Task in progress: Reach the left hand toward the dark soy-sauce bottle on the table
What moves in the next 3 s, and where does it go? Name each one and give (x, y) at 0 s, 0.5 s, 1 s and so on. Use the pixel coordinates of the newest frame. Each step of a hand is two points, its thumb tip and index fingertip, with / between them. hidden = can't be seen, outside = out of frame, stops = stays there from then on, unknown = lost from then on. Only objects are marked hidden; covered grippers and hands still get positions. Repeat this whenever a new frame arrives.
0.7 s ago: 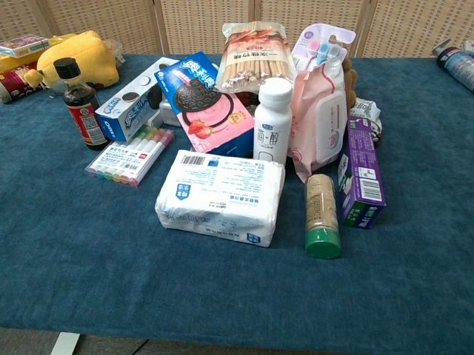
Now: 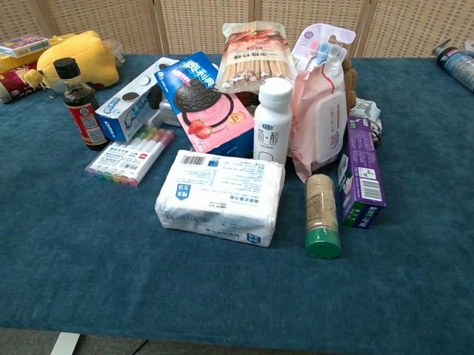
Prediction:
dark soy-sauce bottle: (84, 106) (84, 106) (84, 106) (84, 106) (73, 100) (63, 60) (57, 26)
left robot hand: outside (33, 119)/(4, 48) (78, 121)/(46, 57) (107, 120)/(80, 60) (107, 108)/(87, 86) (97, 58)/(75, 41) (88, 14)/(65, 0)

